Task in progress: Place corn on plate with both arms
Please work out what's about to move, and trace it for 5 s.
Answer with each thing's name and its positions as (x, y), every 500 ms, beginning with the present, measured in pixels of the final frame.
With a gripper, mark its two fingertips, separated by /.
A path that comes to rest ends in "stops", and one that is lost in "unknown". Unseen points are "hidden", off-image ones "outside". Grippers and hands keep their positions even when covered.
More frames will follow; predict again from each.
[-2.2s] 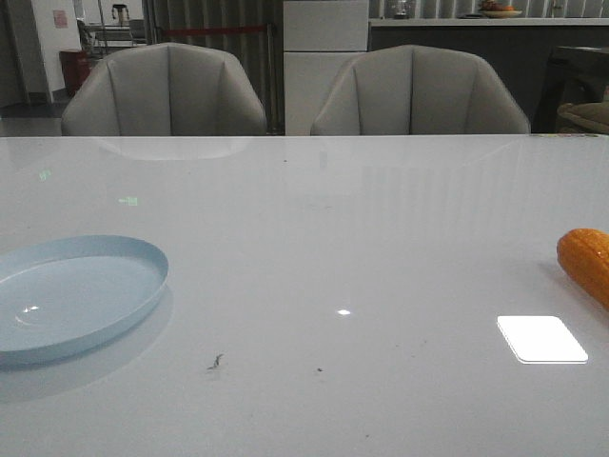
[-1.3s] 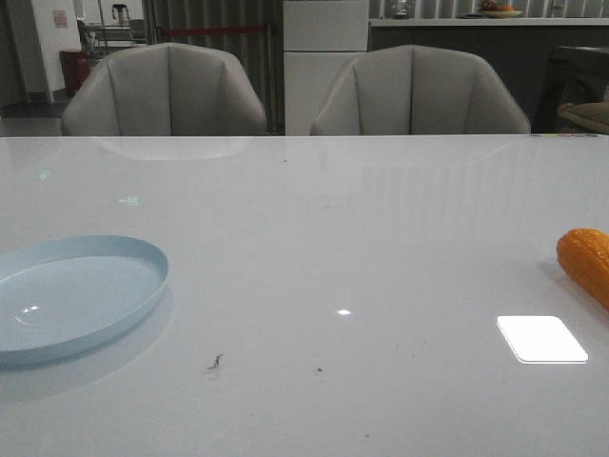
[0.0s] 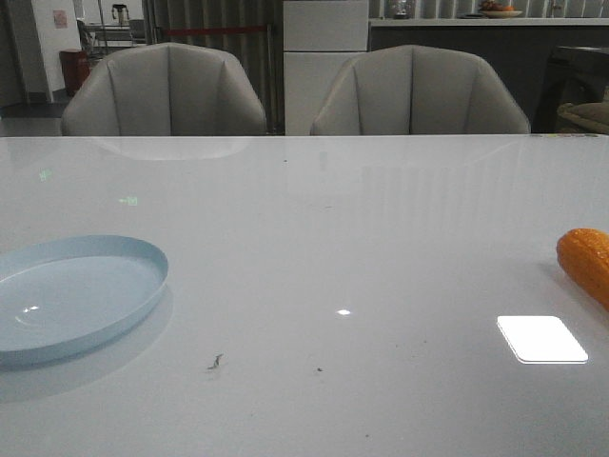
light blue plate: (59, 298) (59, 298) (59, 298) (59, 298) (59, 298) (59, 298) (59, 298) (72, 284) (149, 218) (254, 150) (307, 241)
robot's left gripper: outside outside outside outside outside outside outside/(1, 307) outside (21, 200)/(34, 198) (163, 155)/(174, 152) (229, 237)/(240, 235)

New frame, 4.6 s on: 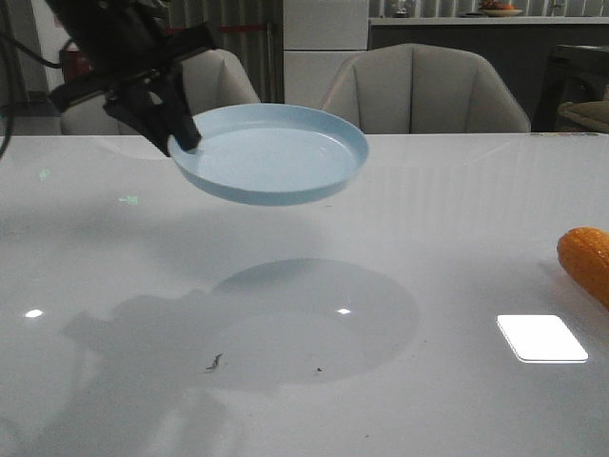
light blue plate: (268, 153) (311, 251) (320, 280) stops
orange corn cob: (607, 271) (607, 271) (607, 271) (607, 271) (607, 271) (607, 271) (607, 271) (607, 271) (607, 271) (588, 237) (477, 174)
robot's left gripper: (179, 161)/(189, 157) (230, 244)/(241, 243) (210, 257)/(245, 256) (200, 121)/(234, 123) outside outside outside outside stops
robot's right gripper: outside outside outside outside outside outside outside (581, 183)/outside (572, 268)/outside (573, 270)/outside (436, 148)/(468, 137)

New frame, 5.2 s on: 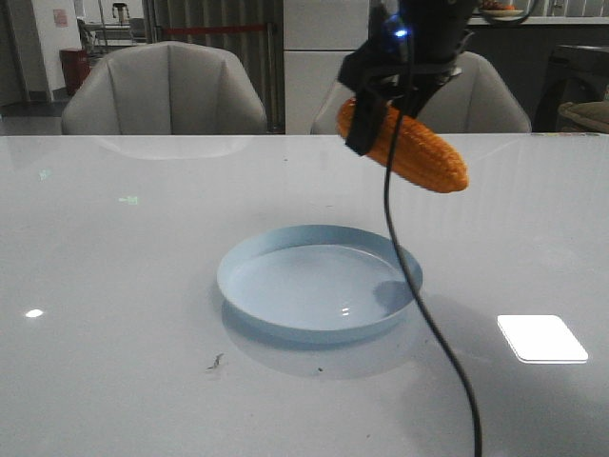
orange corn cob: (402, 146) (360, 217) (341, 256) (340, 262) stops
robot's right gripper: (356, 150)/(386, 135) (295, 226)/(324, 207) (294, 260)/(329, 236) (291, 190)/(330, 171) outside outside outside outside stops

